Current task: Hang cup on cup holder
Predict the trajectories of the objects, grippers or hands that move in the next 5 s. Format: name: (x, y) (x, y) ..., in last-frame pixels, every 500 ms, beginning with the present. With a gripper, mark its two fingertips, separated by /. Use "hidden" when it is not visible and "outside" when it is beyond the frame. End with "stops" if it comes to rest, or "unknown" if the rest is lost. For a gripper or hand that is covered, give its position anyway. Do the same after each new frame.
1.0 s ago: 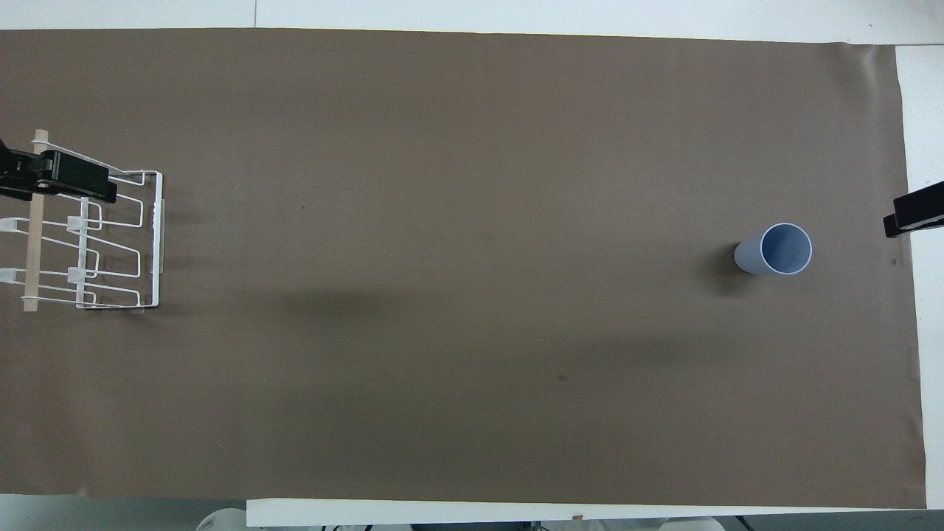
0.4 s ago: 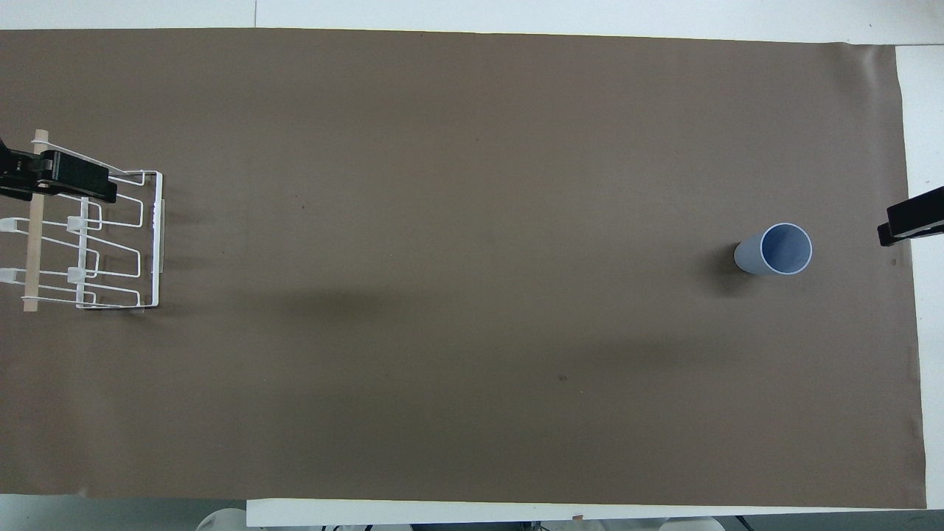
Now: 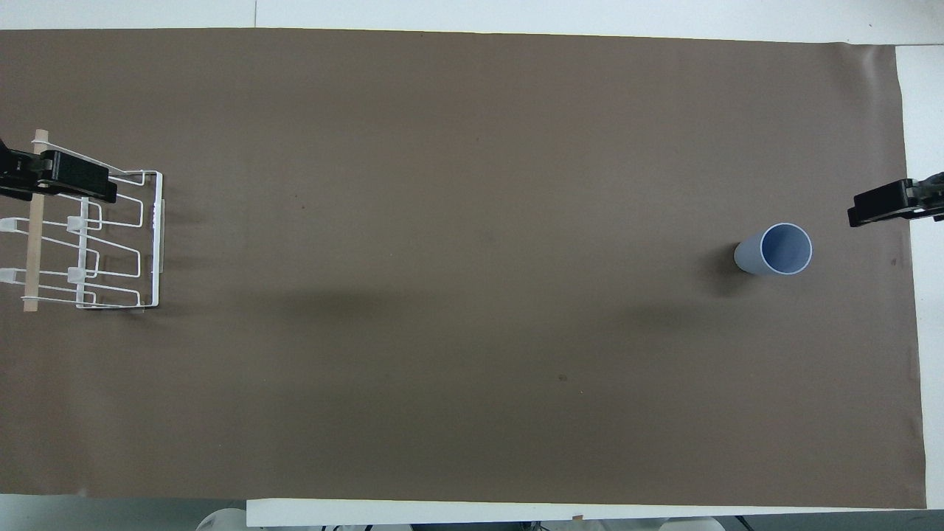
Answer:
blue plastic cup: (774, 251) (774, 251) (774, 251) (774, 251) (774, 251) (777, 251) (729, 247) (609, 243) (510, 252) (442, 272) (422, 279)
robot's left gripper: (106, 192)/(27, 191) (106, 192)/(27, 191) (106, 192)/(27, 191) (106, 194)/(27, 193) (93, 198)/(15, 199) (84, 208)/(3, 214) (96, 192)/(18, 222) (202, 189)/(136, 234) (294, 167)/(274, 242) (413, 216)/(399, 294) (431, 243)/(419, 317)
robot's right gripper: (932, 211)/(854, 217) (868, 232)/(806, 237) (840, 247)/(784, 257) (827, 246)/(781, 254) (811, 251)/(782, 256) (794, 254)/(791, 254) (766, 241)/(764, 242) (619, 243)/(617, 243) (523, 263)/(522, 263) (464, 281)/(463, 280) (440, 289)/(438, 288)

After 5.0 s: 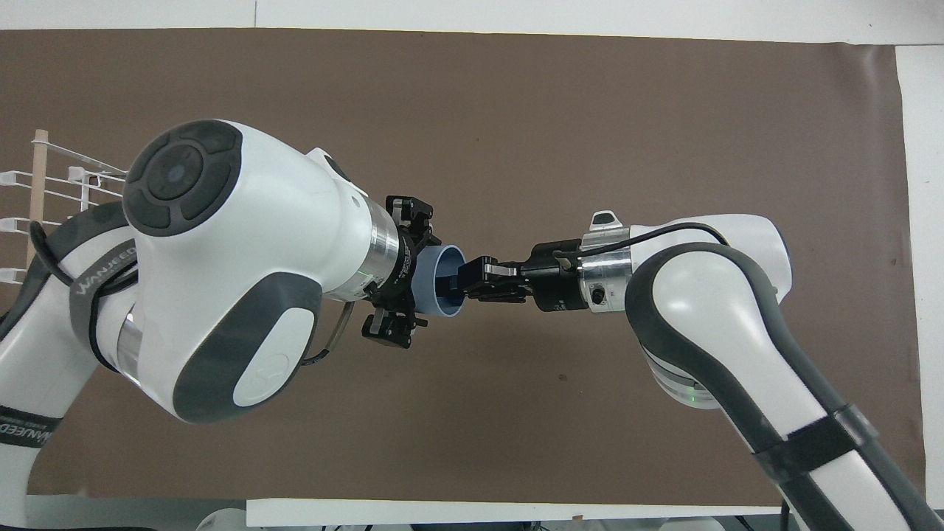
blue plastic cup: (422, 279) (422, 281) (407, 281) (308, 262) (142, 199) (49, 154) (41, 147) (56, 155) (82, 170) (109, 186) hidden
robot's left gripper: (431, 244)/(419, 317) (423, 254)/(416, 313) (421, 259)/(413, 315) (290, 235)/(272, 288) (108, 185)/(82, 233) (29, 128)/(9, 177) (32, 126)/(16, 177) (44, 133)/(30, 181) (70, 133)/(52, 190) (64, 120)/(55, 185) (50, 148)/(4, 204)
robot's right gripper: (440, 289)/(438, 288) (441, 292)/(440, 291) (448, 286)/(439, 281) (542, 255)/(504, 244) (715, 240)/(665, 241) (886, 240)/(814, 248) outside/(899, 263) outside/(879, 263) outside/(889, 266) stops

